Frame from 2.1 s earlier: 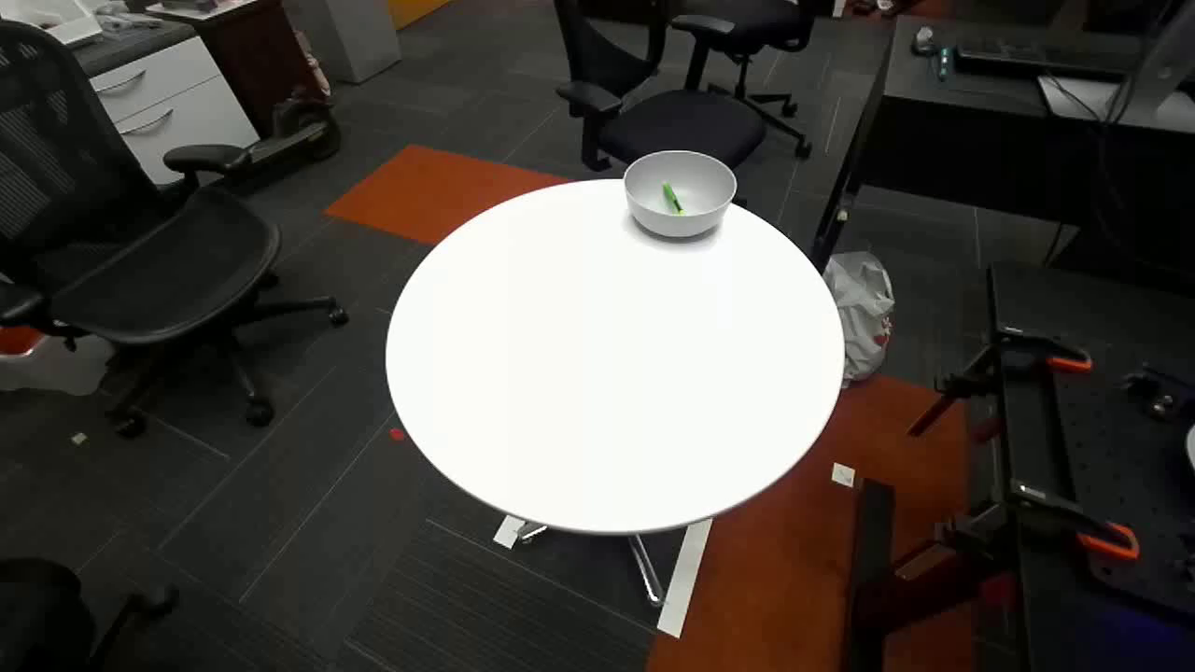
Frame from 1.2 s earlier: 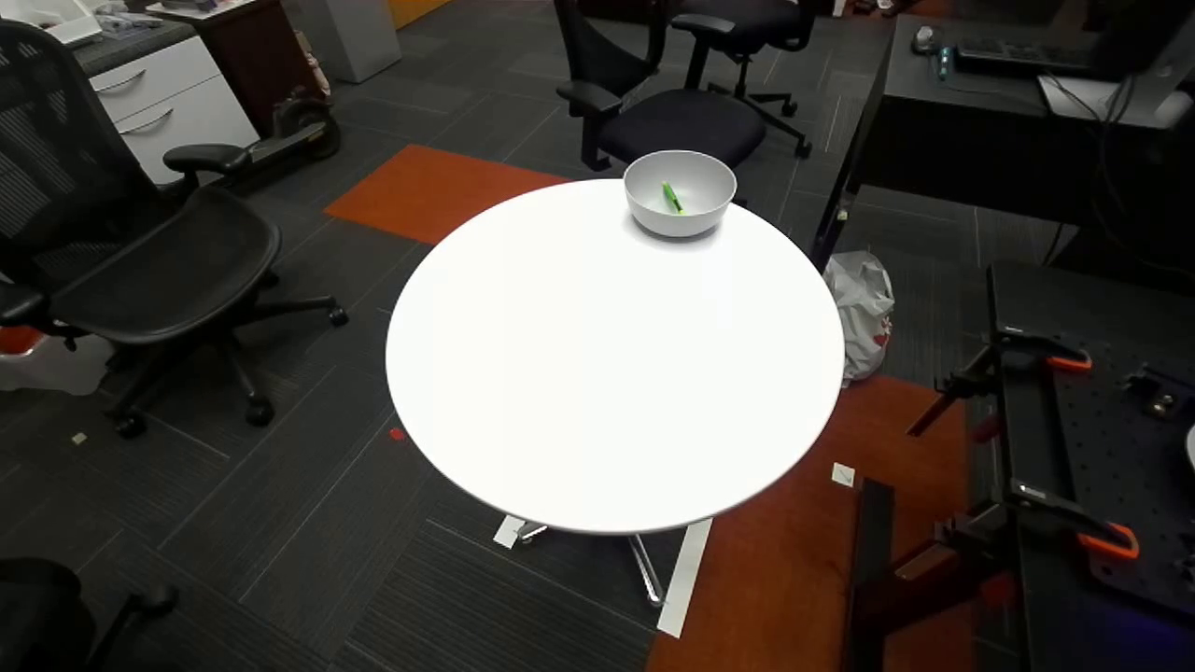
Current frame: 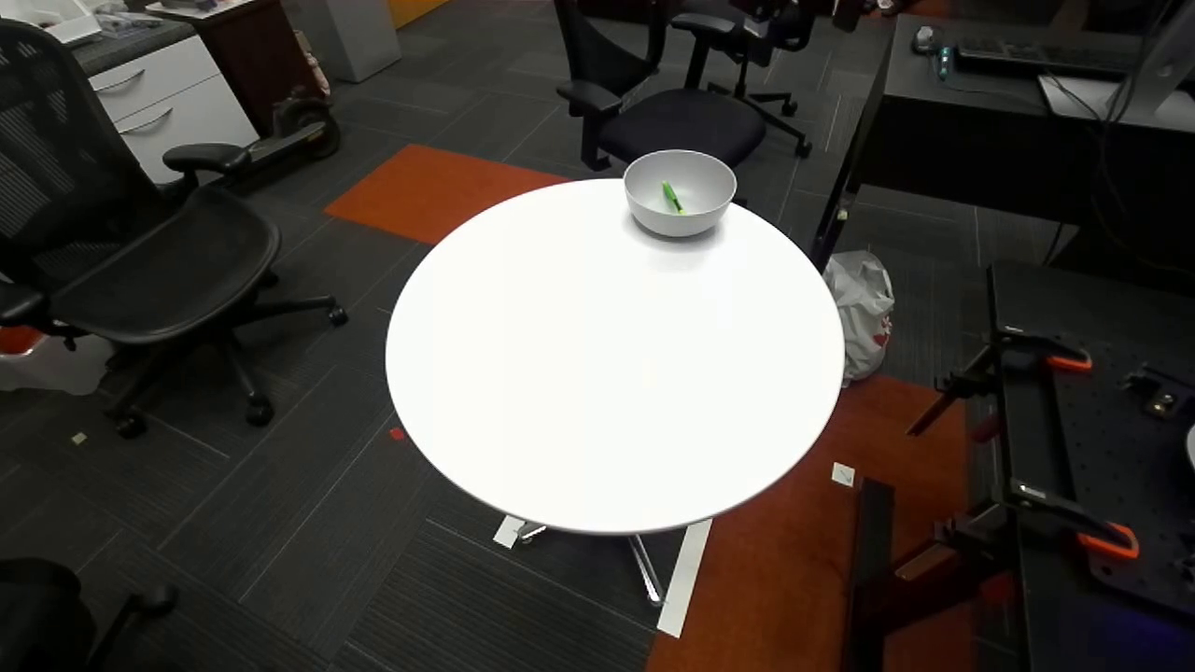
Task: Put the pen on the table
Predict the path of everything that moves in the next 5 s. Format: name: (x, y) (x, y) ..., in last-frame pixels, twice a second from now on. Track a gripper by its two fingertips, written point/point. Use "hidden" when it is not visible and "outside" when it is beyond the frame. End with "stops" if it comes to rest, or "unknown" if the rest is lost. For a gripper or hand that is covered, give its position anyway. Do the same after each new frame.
gripper: (835, 27)/(758, 59) (824, 24)/(741, 49) (821, 22)/(739, 47) (802, 67)/(726, 91) (763, 120)/(696, 140) (740, 143)/(678, 160) (726, 160)/(667, 175) (723, 180)/(667, 192) (720, 190)/(665, 200) (698, 197)/(670, 202) (681, 200)/(675, 201)

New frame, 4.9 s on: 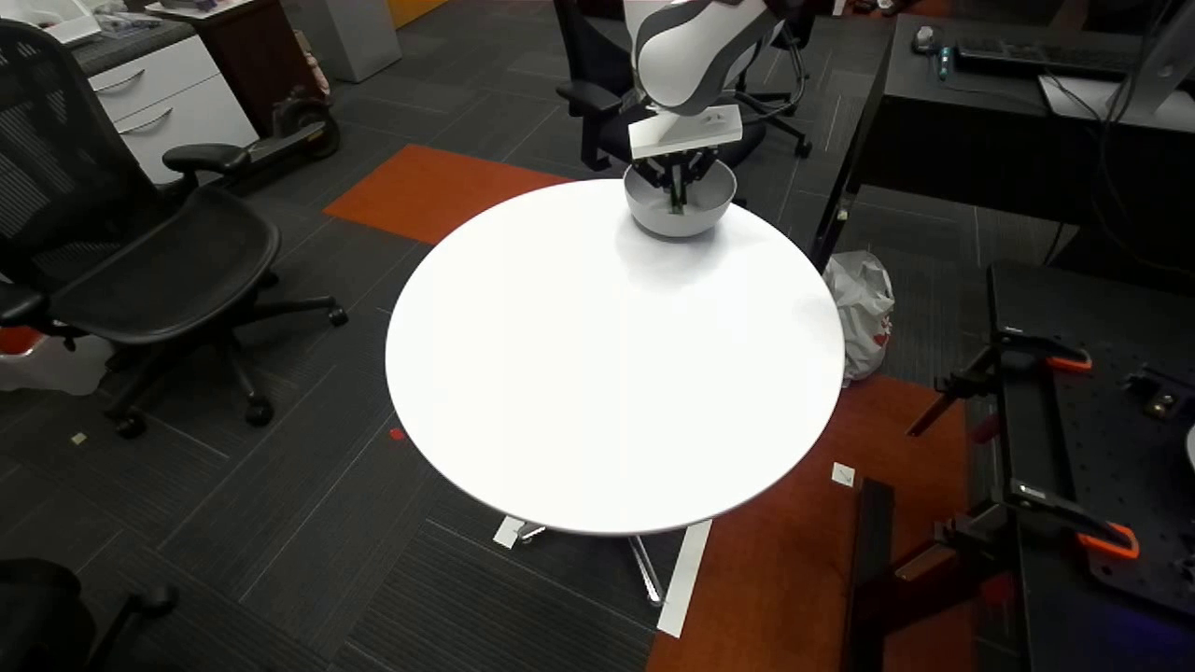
green pen: (678, 200) (674, 157) (668, 142) (658, 171) (649, 200) (638, 256) (622, 323) (601, 389) (579, 410) (557, 427) (547, 435)
gripper: (683, 200)/(676, 201) (673, 174)/(666, 175) (680, 105)/(673, 106) (667, 133)/(659, 134) (653, 191)/(644, 191) (643, 253)/(635, 254) (628, 313)/(620, 313) (602, 373)/(593, 375) (574, 402)/(564, 404) (575, 399)/(541, 407) (583, 374)/(506, 389)

